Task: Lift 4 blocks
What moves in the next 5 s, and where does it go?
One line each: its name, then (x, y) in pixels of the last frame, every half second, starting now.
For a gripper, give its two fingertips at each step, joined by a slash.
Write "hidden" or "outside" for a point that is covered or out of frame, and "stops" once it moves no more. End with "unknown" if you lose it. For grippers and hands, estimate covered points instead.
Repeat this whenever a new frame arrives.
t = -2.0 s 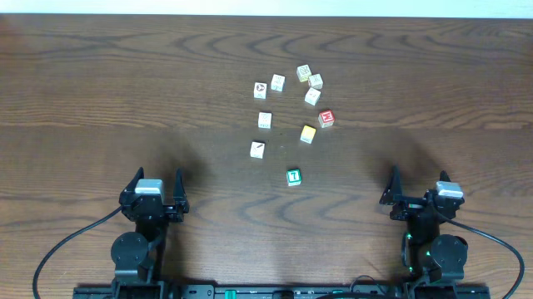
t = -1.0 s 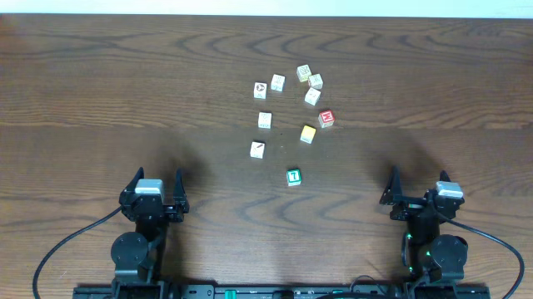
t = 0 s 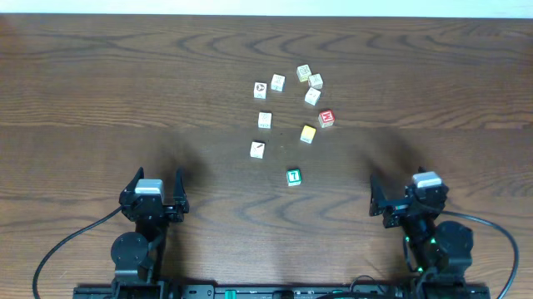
robot's right gripper: (373, 176)/(418, 169) (369, 166)/(412, 156) (349, 163)/(387, 154) (342, 160)/(379, 154) (331, 143)/(367, 136) (320, 136)/(353, 126) (320, 117)/(351, 107) (321, 126)/(345, 120) (319, 123)/(343, 116) (319, 117)/(335, 112) (318, 119)/(333, 114)

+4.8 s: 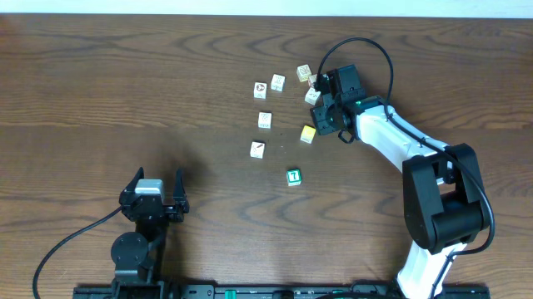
robot's right gripper: (316, 119)/(334, 114) (317, 121)/(334, 116) (321, 123)/(332, 120) (322, 122)/(330, 120) (318, 120)/(334, 116) (319, 117)/(334, 113) (321, 119)/(334, 116) (323, 120)/(332, 118) (324, 119)/(332, 117) (342, 116)/(352, 114) (352, 158)/(362, 157)

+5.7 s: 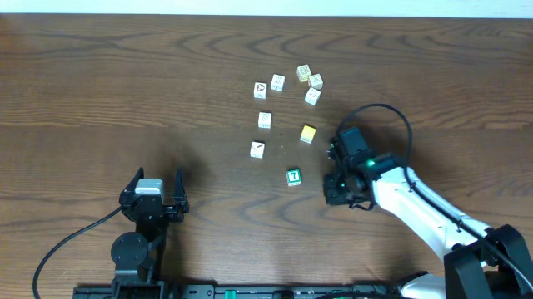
robot's right gripper: (329, 194)/(338, 193) (323, 184)/(334, 183) (320, 176)/(331, 175) (312, 172)/(337, 169) (306, 141)/(333, 145) (301, 135)/(322, 141) (299, 130)/(319, 136) (300, 129)/(320, 135) (302, 129)/(320, 134) (303, 134)/(321, 135) (303, 134)/(321, 132)

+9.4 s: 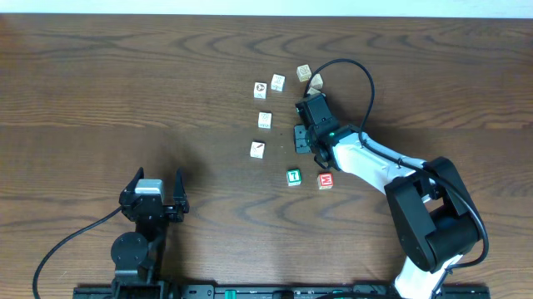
red letter M block: (326, 181) (326, 181) (326, 181) (326, 181) (326, 181) (326, 181) (326, 181) (326, 181) (322, 181) (316, 180) (312, 181)
robot's right gripper: (303, 134)/(316, 133) (306, 134)/(315, 134) (304, 134)/(318, 132) (306, 131)/(316, 130) (305, 132)/(314, 131) (330, 135)/(340, 134) (341, 160)/(351, 159) (341, 180)/(351, 179) (333, 182)/(343, 182) (327, 179)/(337, 179) (324, 177)/(333, 177)

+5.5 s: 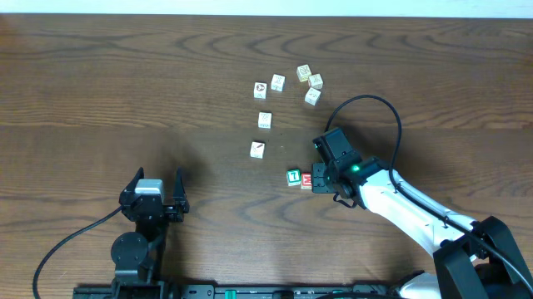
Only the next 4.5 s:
robot's right gripper: (319, 177)/(329, 177) (324, 176)/(335, 177) (327, 186)/(339, 186) (321, 182)/(340, 182) (315, 179)/(338, 179) (307, 166)/(334, 164) (311, 157)/(337, 155) (306, 99)/(338, 93) (307, 68)/(343, 56) (331, 57)/(373, 45)

